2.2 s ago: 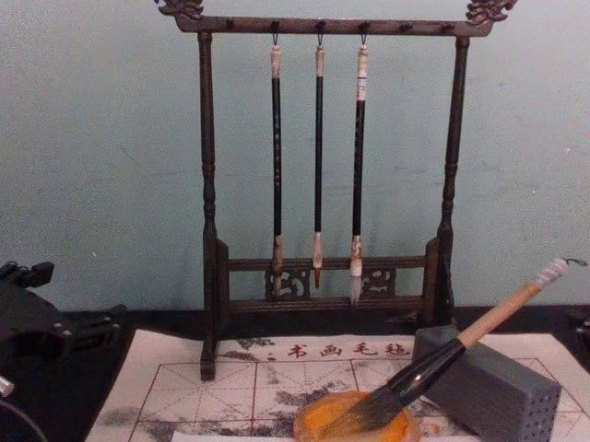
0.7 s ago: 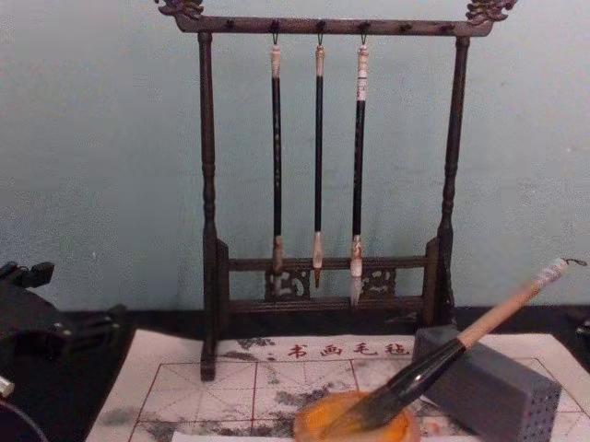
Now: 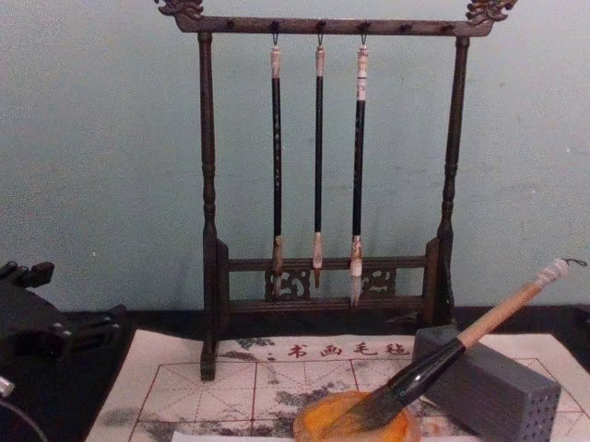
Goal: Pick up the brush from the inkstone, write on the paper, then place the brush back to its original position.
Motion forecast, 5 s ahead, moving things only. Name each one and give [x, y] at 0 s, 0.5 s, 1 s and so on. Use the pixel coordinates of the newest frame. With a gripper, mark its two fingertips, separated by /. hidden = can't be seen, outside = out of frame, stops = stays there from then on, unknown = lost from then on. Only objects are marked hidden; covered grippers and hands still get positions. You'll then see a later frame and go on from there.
right gripper: [568, 325]/[588, 378] [565, 303]/[588, 358] [542, 284]/[574, 340] [506, 271]/[534, 326] [496, 265]/[522, 320] [501, 265]/[525, 320] [502, 266]/[526, 321] [502, 265]/[526, 321] [502, 265]/[526, 321] [507, 275]/[524, 312] [512, 284]/[523, 304]

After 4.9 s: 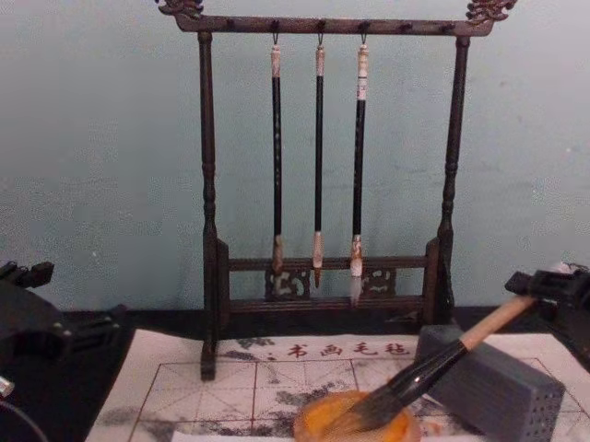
large calligraphy brush with wooden handle: [442, 358] [444, 359] [445, 358] [447, 348] [453, 331] [474, 336] [496, 341] [509, 363] [520, 390] [528, 415] [523, 427]
right gripper: [512, 284]/[523, 304] [513, 285]/[524, 303] [515, 285]/[525, 302] [521, 275]/[531, 292] [534, 253]/[544, 271] [554, 249]/[564, 267] [575, 246]/[585, 263] [578, 259]/[588, 276] [577, 276]/[587, 293] [575, 293]/[585, 310] [568, 306]/[579, 322]

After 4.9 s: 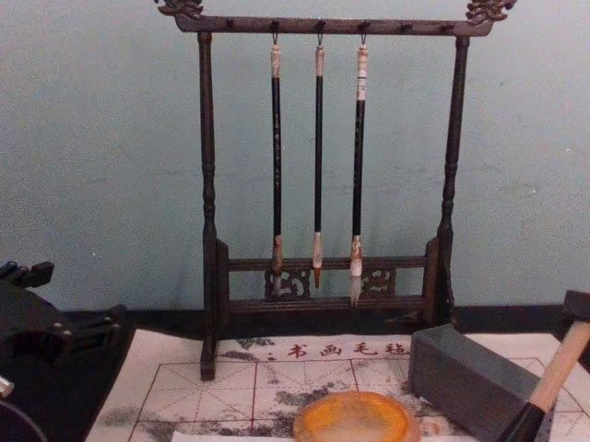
large calligraphy brush with wooden handle: [525, 426] [512, 431] [499, 437] [493, 440] [495, 440] [498, 440] [504, 435] [513, 426] [520, 420] [518, 407] [514, 391]
right gripper: [571, 305]/[582, 321] [557, 309]/[569, 326] [542, 318]/[555, 334] [534, 323]/[547, 338] [537, 324]/[549, 340] [539, 325]/[552, 341] [546, 319]/[559, 334] [555, 312]/[567, 328] [563, 308]/[575, 323] [565, 296]/[576, 312] [565, 282]/[575, 299]

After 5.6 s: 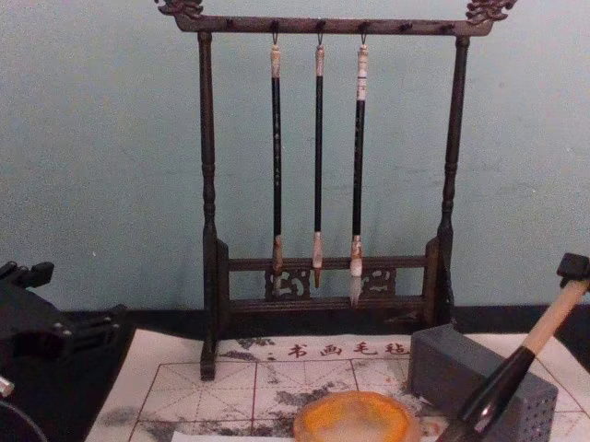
large calligraphy brush with wooden handle: [509, 373] [495, 360] [475, 340] [454, 329] [441, 336] [433, 349] [430, 356] [430, 360] stops
right gripper: [564, 266]/[574, 283] [553, 257]/[563, 273] [534, 246]/[544, 263] [514, 244]/[525, 261] [503, 254]/[513, 271] [494, 267]/[504, 285] [491, 277]/[501, 294] [492, 283]/[502, 301] [492, 285]/[502, 302] [488, 280]/[503, 305] [482, 271]/[505, 313]

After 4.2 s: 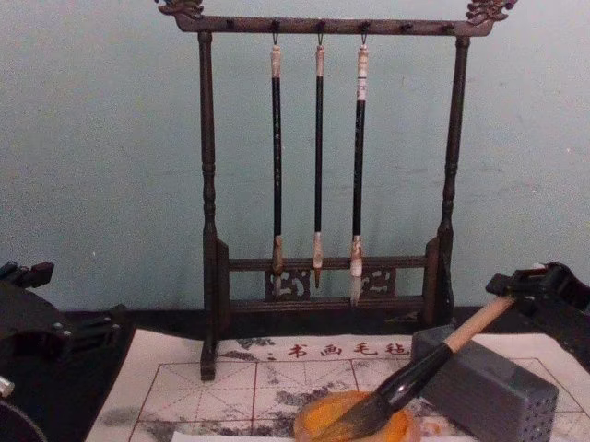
right gripper: [492, 285]/[502, 302] [485, 278]/[504, 307] [480, 267]/[506, 318] [479, 262]/[507, 320] [509, 268]/[537, 326] [534, 298]/[567, 356] [532, 325]/[571, 383] stops

